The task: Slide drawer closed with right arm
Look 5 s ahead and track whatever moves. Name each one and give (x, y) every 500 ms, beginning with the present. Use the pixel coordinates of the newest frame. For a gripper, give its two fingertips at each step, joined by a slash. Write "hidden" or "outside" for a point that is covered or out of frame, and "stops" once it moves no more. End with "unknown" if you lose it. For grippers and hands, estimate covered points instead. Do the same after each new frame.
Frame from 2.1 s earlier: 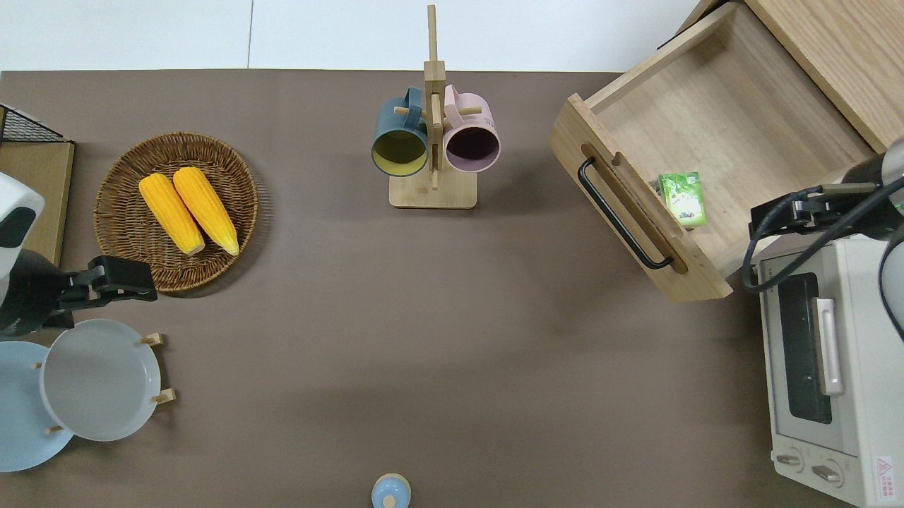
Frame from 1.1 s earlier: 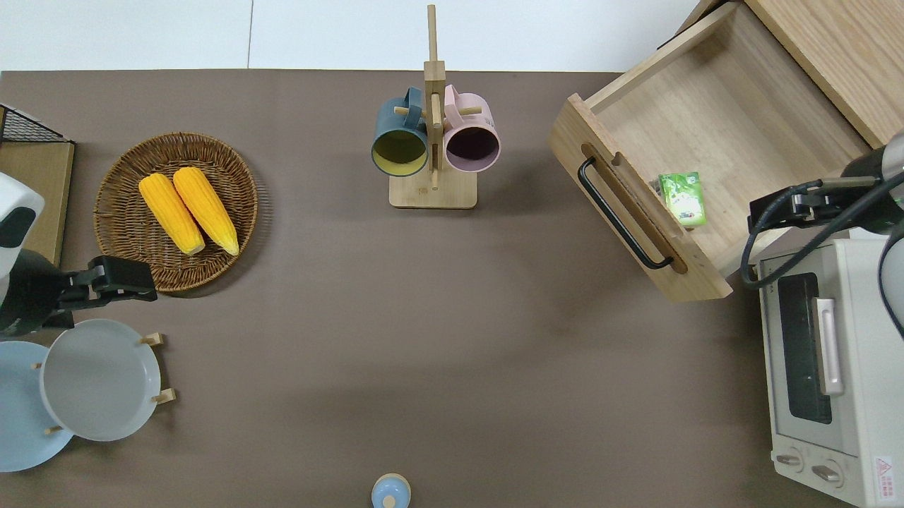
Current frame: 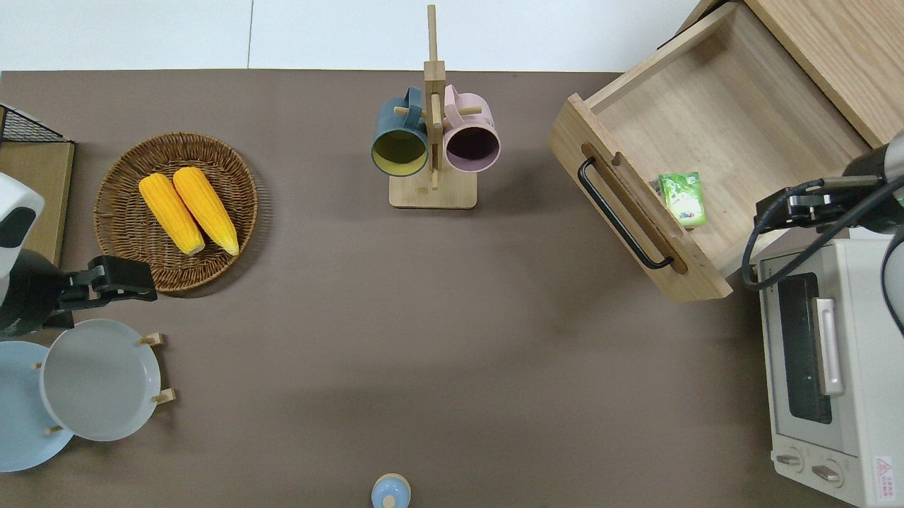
right gripper: (757, 205)/(757, 226) (779, 205)/(779, 226) (790, 203)/(790, 224) (756, 204)/(756, 226) (677, 206)/(678, 229) (607, 208)/(610, 229) (544, 212)/(551, 230) (537, 221)/(547, 237) (554, 221)/(565, 235) (589, 210)/(601, 224) (616, 198)/(627, 212)

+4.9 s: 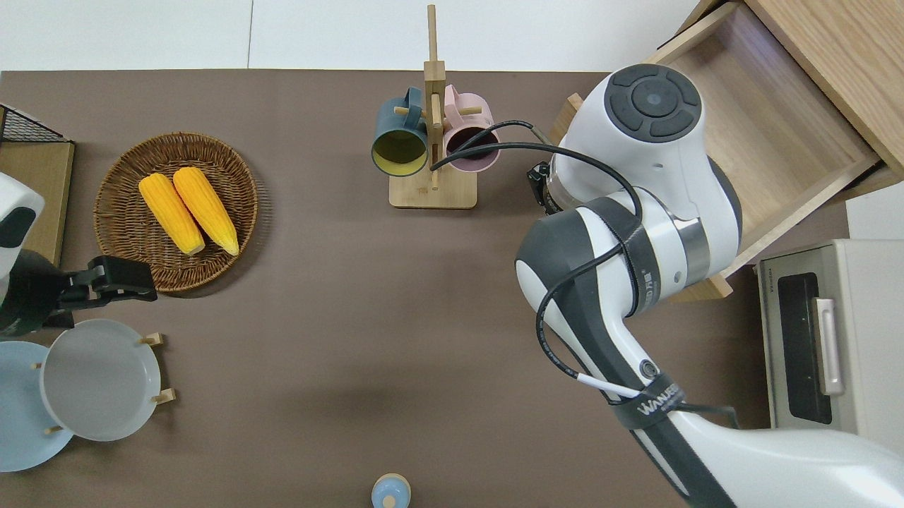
wooden drawer with black handle: (713, 152) (724, 145) (749, 127) (777, 107) (805, 86) (830, 67) (847, 54) stops
right gripper: (612, 200)/(623, 214) (631, 189)/(642, 203) (658, 171)/(669, 185) (689, 151)/(701, 165) (720, 131)/(732, 145) (749, 112)/(760, 126) (768, 97)/(780, 111) (770, 96)/(781, 110) (770, 96)/(781, 110) (735, 117)/(746, 131) (709, 149)/(719, 164)

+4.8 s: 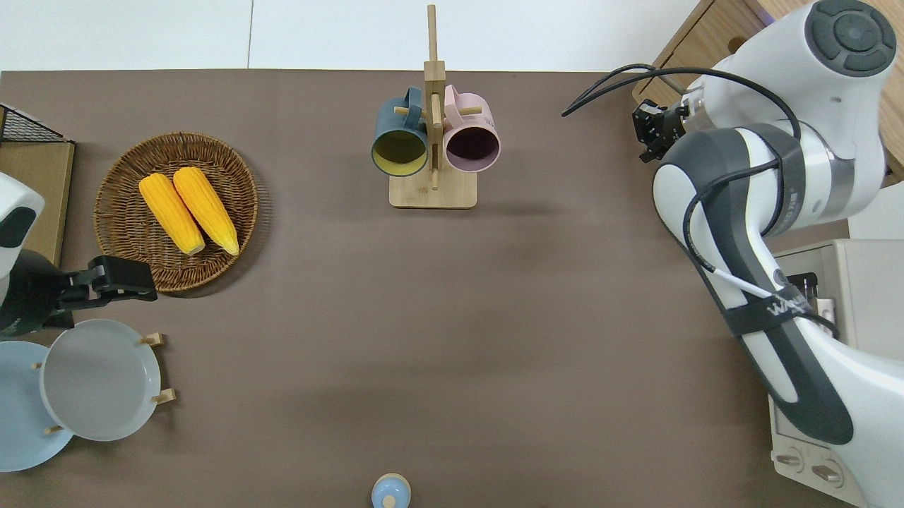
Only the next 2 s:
right gripper: (713, 131)/(725, 145) (704, 175)/(713, 192) (732, 215)/(736, 234) (736, 220)/(737, 241) (716, 209)/(718, 231)

